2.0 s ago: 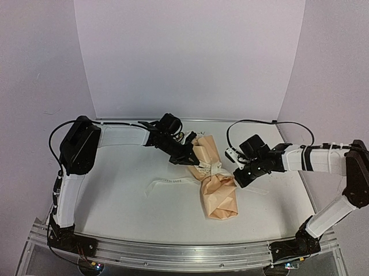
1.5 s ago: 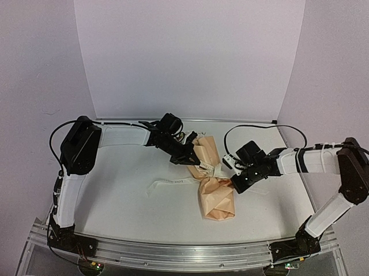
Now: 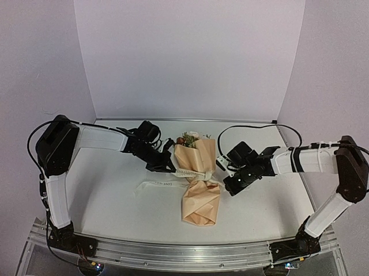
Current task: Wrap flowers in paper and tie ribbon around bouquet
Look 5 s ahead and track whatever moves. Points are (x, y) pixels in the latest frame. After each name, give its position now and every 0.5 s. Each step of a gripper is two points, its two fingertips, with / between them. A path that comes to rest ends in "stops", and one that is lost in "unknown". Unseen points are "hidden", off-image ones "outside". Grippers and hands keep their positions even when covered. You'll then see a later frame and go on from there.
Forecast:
left gripper: (176, 170)/(175, 172) (175, 170)/(173, 172) (170, 169)/(169, 171) (169, 164)/(167, 167) (177, 156)/(173, 158) (173, 163)/(162, 168) (180, 172)/(172, 177) (186, 178)/(181, 184) (188, 178)/(182, 184) stops
right gripper: (224, 183)/(230, 194) (226, 183)/(234, 193) (225, 186)/(234, 197) (222, 190)/(231, 200) (218, 190)/(227, 201) stops

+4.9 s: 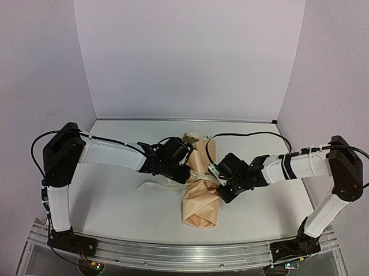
paper-wrapped bouquet: (198, 180) (198, 180) (199, 180) (197, 180) (193, 180) (191, 181) (191, 182) (191, 182) (190, 181) (185, 181) (179, 179)
cream printed ribbon: (183, 180) (183, 180) (184, 180) (183, 180) (180, 180) (179, 181) (178, 181) (177, 182) (177, 181) (174, 181) (168, 180)
left gripper: (190, 177)/(185, 183) (185, 177)/(180, 184) (177, 176)/(173, 182) (167, 175)/(165, 178) (160, 175)/(158, 177) (158, 174)/(157, 177) (159, 174)/(157, 176) (159, 174)/(157, 176) (160, 172)/(158, 175) (155, 170)/(154, 173) (148, 171)/(147, 173)
right gripper: (217, 190)/(225, 201) (218, 187)/(226, 198) (222, 185)/(229, 196) (225, 186)/(230, 197) (224, 187)/(227, 196) (224, 191)/(229, 198) (219, 192)/(228, 198) (212, 193)/(224, 197) (212, 192)/(223, 196) (216, 193)/(224, 198) (222, 195)/(228, 202)

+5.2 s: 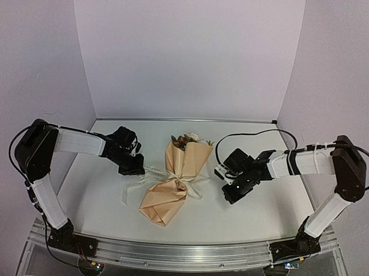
right gripper: (224, 196)/(231, 204) (224, 195)/(230, 202) (224, 194)/(229, 201) (223, 193)/(228, 201) (198, 196)/(208, 202) (186, 196)/(197, 201) (185, 198)/(196, 202) (186, 196)/(196, 202) (190, 193)/(199, 203) (198, 192)/(206, 203) (201, 193)/(208, 203)

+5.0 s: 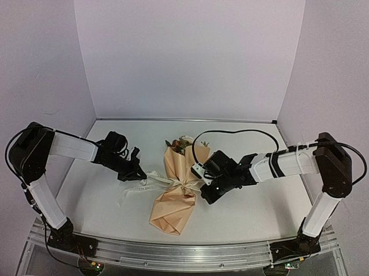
paper-wrapped bouquet: (180, 185) (182, 186) (182, 186) (183, 185) (184, 183) (186, 181) stops
cream printed ribbon: (165, 185) (169, 186) (169, 185) (170, 185) (170, 183) (171, 182) (173, 182) (176, 182) (179, 182) (182, 182) (184, 181)
right gripper: (201, 193)/(208, 203) (207, 197)/(218, 202) (206, 194)/(216, 200) (205, 191)/(214, 197) (206, 186)/(213, 194) (206, 181)/(212, 191) (209, 179)/(214, 190) (215, 179)/(218, 189) (220, 179)/(222, 187) (224, 179)/(225, 187) (226, 180)/(227, 186)

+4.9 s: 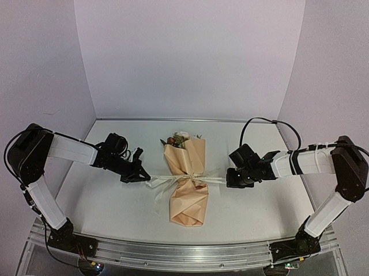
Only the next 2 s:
left gripper: (151, 178)/(149, 181) (150, 177)/(148, 180) (150, 164)/(139, 169) (146, 140)/(131, 147) (142, 120)/(129, 128)
right gripper: (226, 180)/(227, 186) (226, 181)/(227, 186) (225, 180)/(233, 184) (237, 173)/(245, 180) (251, 165)/(256, 175)

